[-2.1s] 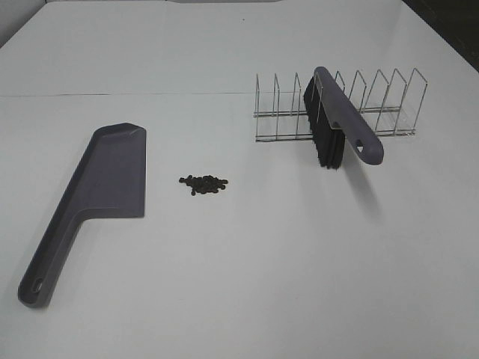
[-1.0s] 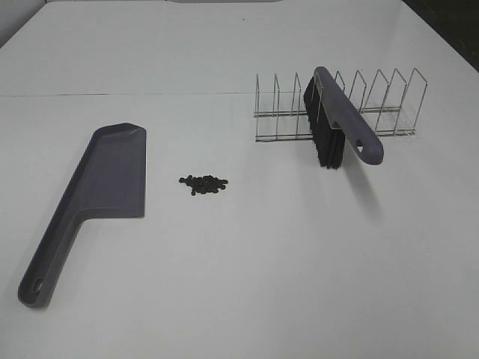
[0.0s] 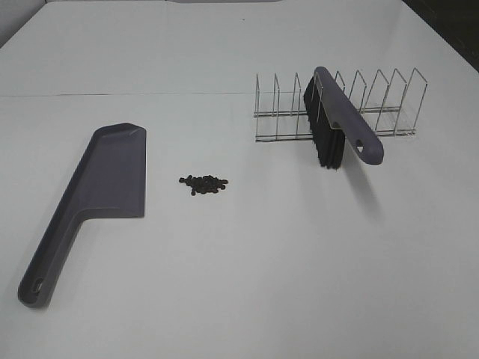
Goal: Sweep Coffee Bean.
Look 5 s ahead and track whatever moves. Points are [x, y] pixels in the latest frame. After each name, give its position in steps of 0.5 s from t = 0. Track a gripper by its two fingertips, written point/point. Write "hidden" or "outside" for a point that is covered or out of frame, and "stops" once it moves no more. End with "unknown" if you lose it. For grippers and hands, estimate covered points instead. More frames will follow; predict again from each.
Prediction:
left gripper: outside outside outside outside outside outside outside outside outside [16, 238]/[78, 229] [27, 245]/[86, 237]

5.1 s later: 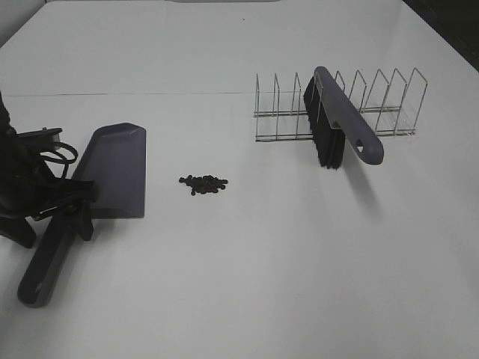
gray dustpan: [93, 197] [93, 197] [93, 197] [98, 196] [91, 191] [84, 180] stops
left gripper: [31, 247]/[88, 239] [36, 243]/[93, 240] [42, 240]/[98, 242] [51, 238]/[86, 240] [40, 230]/[66, 233] [30, 217]/[56, 222] [28, 213]/[55, 218] [28, 213]/[55, 218] [29, 214]/[56, 219] stops

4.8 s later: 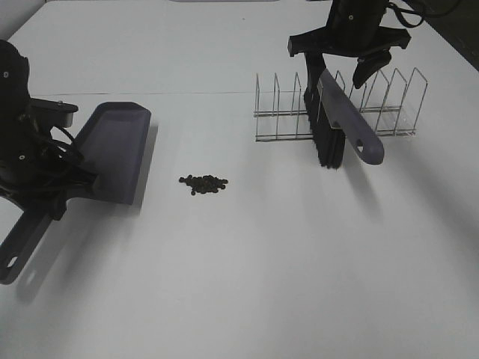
gray dustpan: [83, 176] [85, 177] [85, 177] [85, 177] [85, 177] [85, 177] [85, 177] [86, 179] [91, 186] [96, 194] [100, 202]
gray brush with black bristles: [338, 120] [338, 120] [338, 120] [338, 120] [336, 117] [344, 115] [355, 67] [388, 15] [397, 62] [403, 115] [389, 160]
left gripper: [31, 215]/[58, 220] [34, 215]/[60, 221] [34, 216]/[61, 221] [34, 216]/[61, 221] [34, 216]/[61, 221] [34, 216]/[61, 221] [34, 216]/[61, 221] [33, 216]/[60, 221] [37, 221]/[62, 227] [41, 226]/[65, 233] [44, 233]/[68, 241]
right gripper: [312, 89]/[356, 87] [313, 107]/[355, 106] [314, 113]/[354, 111] [320, 109]/[350, 107] [325, 119]/[349, 116] [330, 116]/[352, 112] [341, 70]/[367, 66] [365, 17]/[398, 10] [373, 66]/[405, 57] [379, 123]/[410, 112] [365, 169]/[393, 156]

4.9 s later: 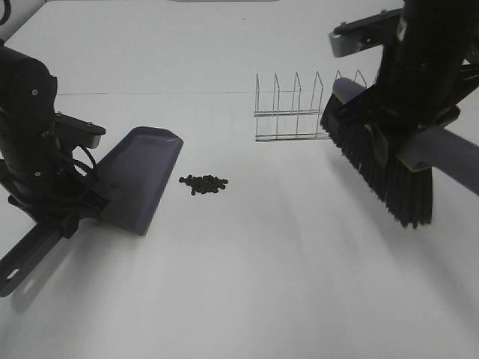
gray dustpan: [100, 200] [101, 208] [100, 211] [103, 214] [103, 215] [103, 215] [103, 215] [103, 215] [108, 214] [116, 213] [123, 211]
gray brush with black bristles: [408, 154] [336, 175] [269, 192] [225, 202] [193, 202] [176, 195] [177, 167] [186, 129] [237, 109] [309, 98] [382, 87]
pile of coffee beans: [204, 184] [204, 184] [204, 184] hidden hidden hidden hidden [112, 199] [115, 198] [119, 197] [123, 196]
left gripper: [43, 230]/[67, 238] [47, 240]/[70, 249] [46, 244]/[70, 253] [49, 248]/[73, 257] [49, 249]/[74, 259] [49, 249]/[74, 259] [50, 249]/[75, 259] [50, 250]/[75, 259] [55, 249]/[81, 258] [62, 249]/[88, 257] [70, 248]/[96, 255]
right gripper: [384, 165]/[414, 152] [312, 181]/[336, 169] [246, 195]/[268, 184] [204, 206]/[227, 195] [169, 210]/[193, 197] [153, 205]/[176, 193] [155, 179]/[179, 166] [165, 143]/[189, 130] [216, 123]/[243, 110] [287, 111]/[318, 97] [358, 99]/[394, 85]

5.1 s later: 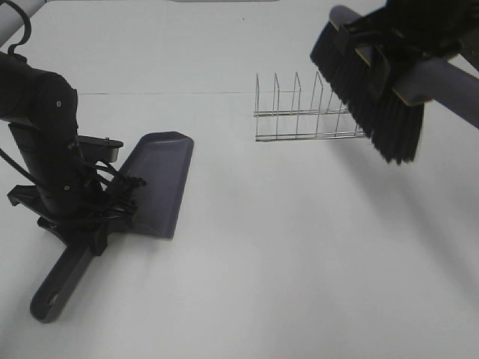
gray dustpan: [125, 211] [127, 203] [124, 191] [118, 180] [116, 184] [114, 186] [113, 188] [113, 188] [113, 188] [113, 189] [111, 192]
gray brush with black bristles: [401, 84] [410, 148] [405, 164] [389, 157] [358, 149] [344, 132] [344, 127] stops
pile of coffee beans: [124, 196] [123, 190] [120, 178] [116, 168] [115, 171] [114, 173] [113, 174] [113, 174] [113, 174] [113, 175] [112, 179]
left gripper: [72, 248]/[98, 255] [76, 245]/[103, 249] [73, 235]/[100, 239] [67, 226]/[95, 230] [65, 229]/[93, 233] [63, 230]/[92, 235] [61, 232]/[91, 236] [61, 232]/[91, 236] [61, 232]/[91, 236] [61, 232]/[90, 237] [58, 235]/[87, 240]
right gripper: [376, 96]/[414, 82] [387, 160]/[420, 148] [379, 172]/[409, 162] [360, 160]/[389, 152] [339, 153]/[363, 147] [327, 134]/[351, 131] [329, 130]/[353, 126] [329, 129]/[354, 125] [328, 127]/[352, 123] [322, 130]/[353, 126] [306, 122]/[361, 118]

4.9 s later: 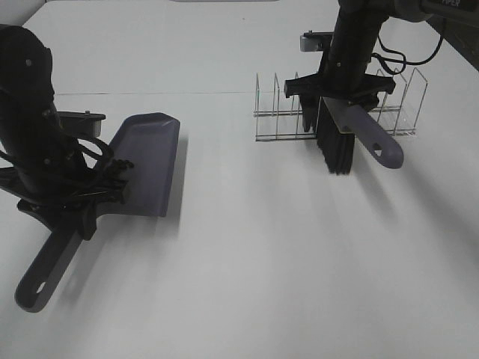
gray dustpan: [111, 192] [112, 192] [118, 193] [126, 200] stops
pile of coffee beans: [112, 179] [112, 179] [115, 181] [120, 190] stops
left gripper: [58, 235]/[87, 240] [60, 235]/[88, 240] [68, 238]/[96, 242] [73, 238]/[103, 242] [54, 205]/[100, 209] [34, 172]/[96, 176] [19, 147]/[94, 152] outside outside outside outside
right gripper: [308, 131]/[362, 126] [301, 79]/[359, 77] outside [367, 57]/[443, 52] [378, 71]/[456, 66] [389, 85]/[469, 81] [397, 96]/[478, 91] outside outside outside outside

